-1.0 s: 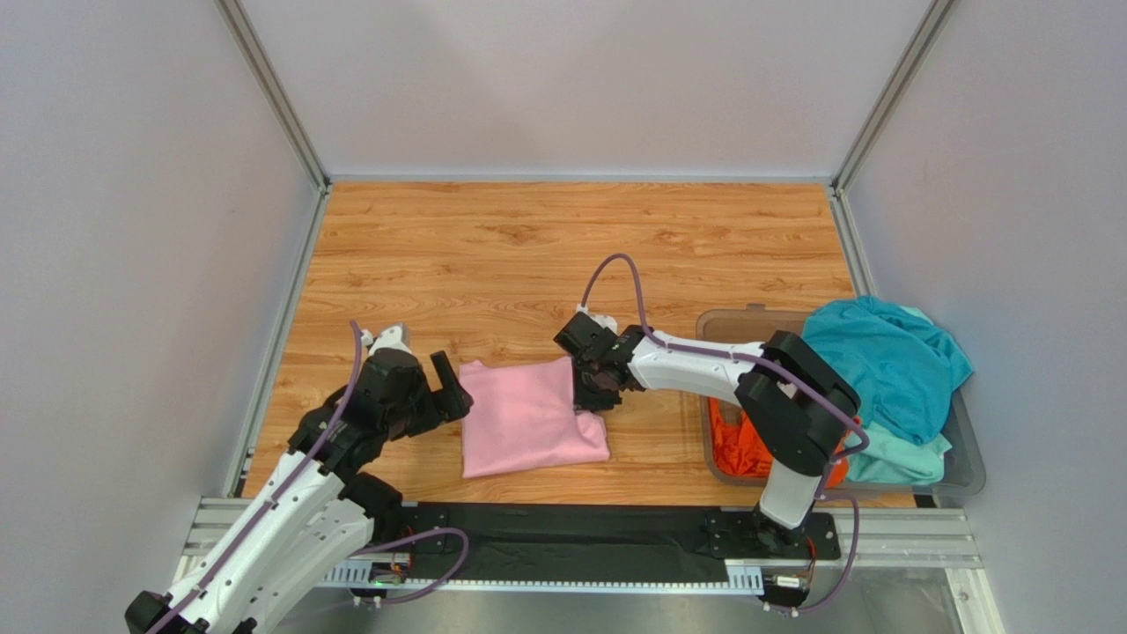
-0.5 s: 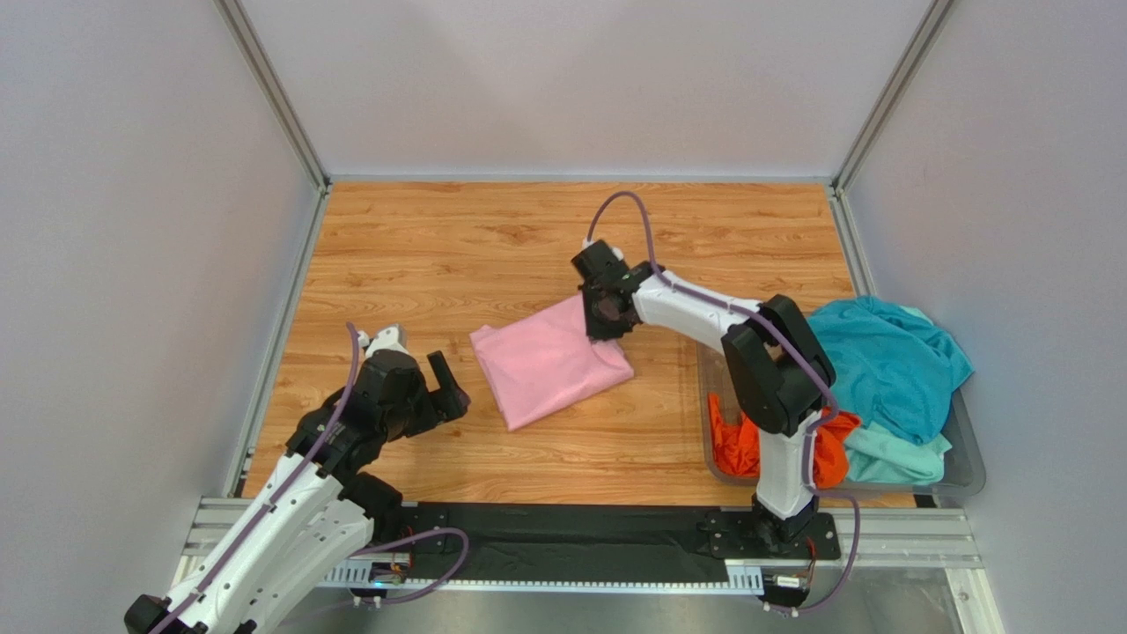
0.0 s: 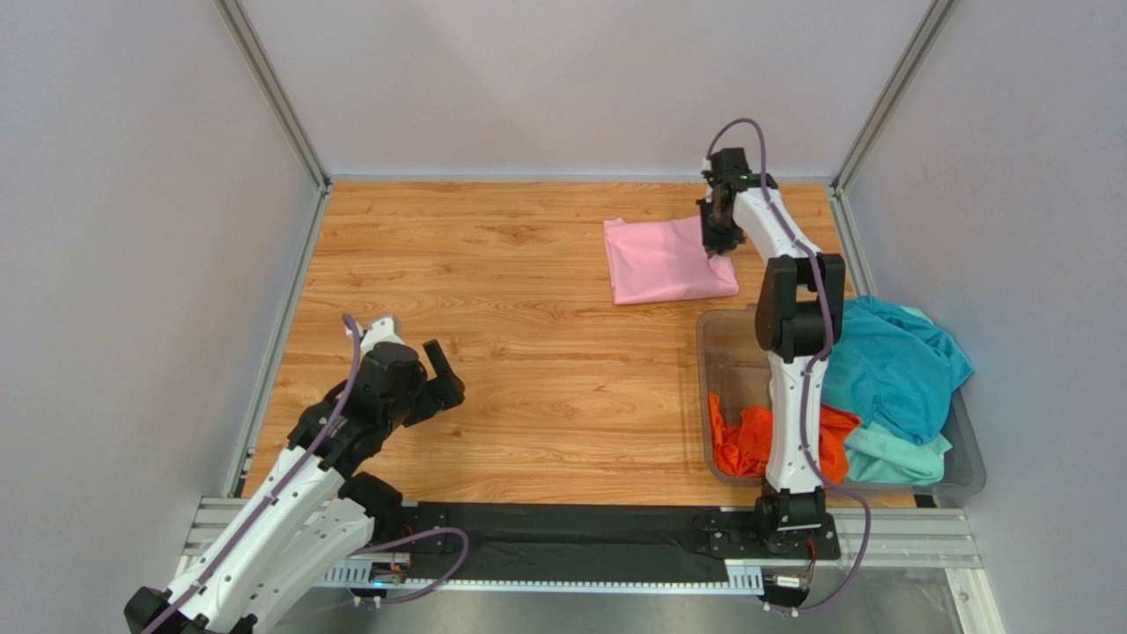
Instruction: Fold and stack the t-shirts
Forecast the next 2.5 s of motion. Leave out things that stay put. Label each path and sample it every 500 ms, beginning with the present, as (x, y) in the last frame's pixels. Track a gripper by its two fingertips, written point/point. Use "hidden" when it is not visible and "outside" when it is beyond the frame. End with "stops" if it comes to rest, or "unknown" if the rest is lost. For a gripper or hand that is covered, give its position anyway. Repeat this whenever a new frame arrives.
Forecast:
folded pink t-shirt: (669, 261) (758, 245) (768, 243) stops
robot's left gripper: (415, 402)/(461, 384) (419, 388)/(464, 369) (417, 377)/(463, 358) (404, 343)/(453, 324) (400, 354)/(448, 336) (387, 371)/(434, 351)
robot's right gripper: (716, 255)/(718, 255) (808, 248)/(811, 248) (798, 244)/(842, 247) (810, 185)/(864, 188) (731, 279)/(788, 286) (742, 338)/(797, 354)

